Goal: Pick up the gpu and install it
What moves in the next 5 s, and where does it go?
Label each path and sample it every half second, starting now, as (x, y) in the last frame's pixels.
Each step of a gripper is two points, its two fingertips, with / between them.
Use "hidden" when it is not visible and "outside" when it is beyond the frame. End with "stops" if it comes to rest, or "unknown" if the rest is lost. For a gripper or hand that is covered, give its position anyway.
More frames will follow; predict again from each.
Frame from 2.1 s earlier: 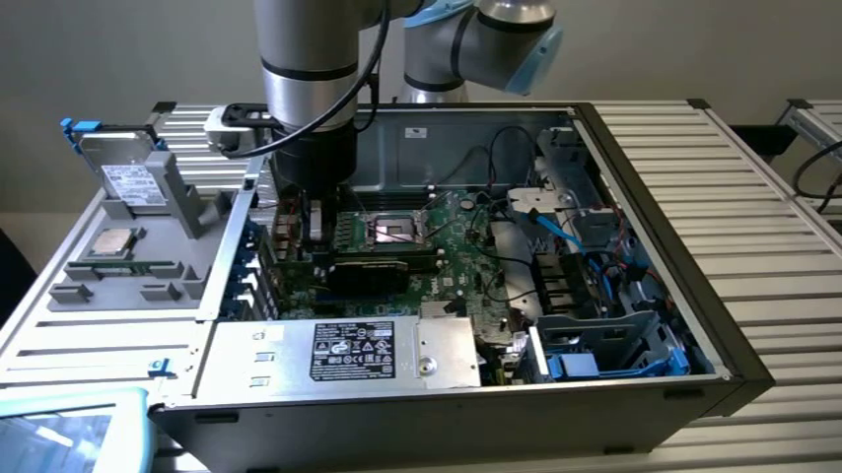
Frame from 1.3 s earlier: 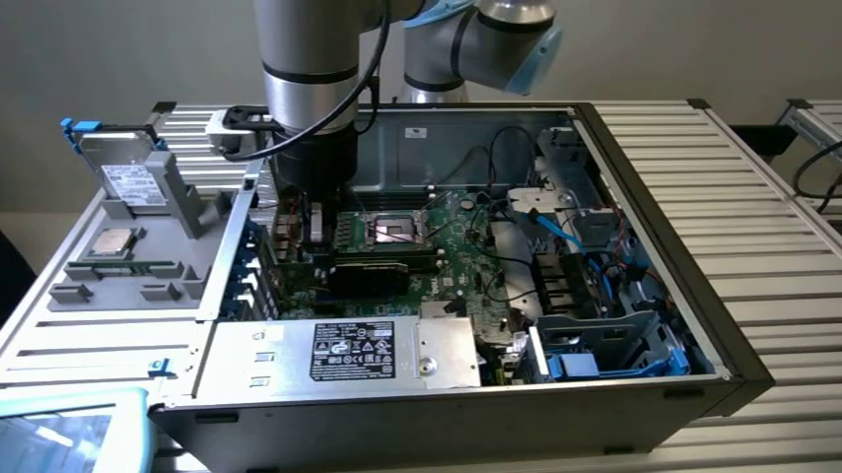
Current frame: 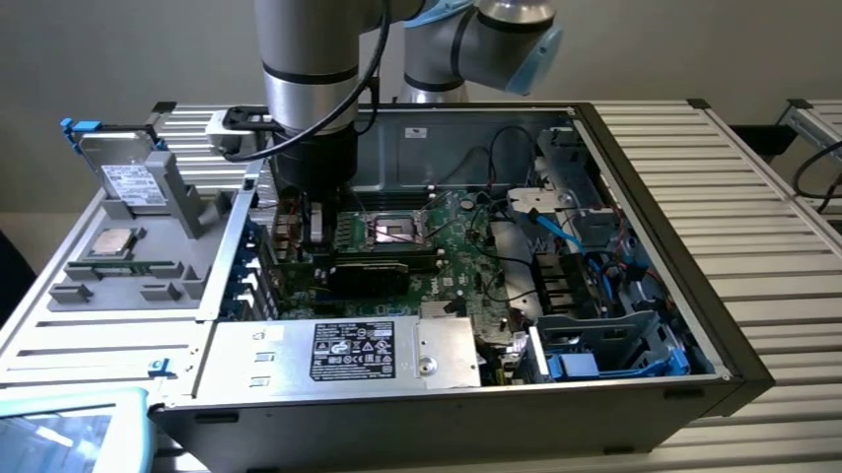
gripper: (325, 263)/(325, 265) (325, 262)/(325, 263) (323, 256)/(323, 257) (323, 256)/(323, 257) (338, 255)/(338, 257) (359, 255)/(359, 256) (375, 254)/(375, 255) stops

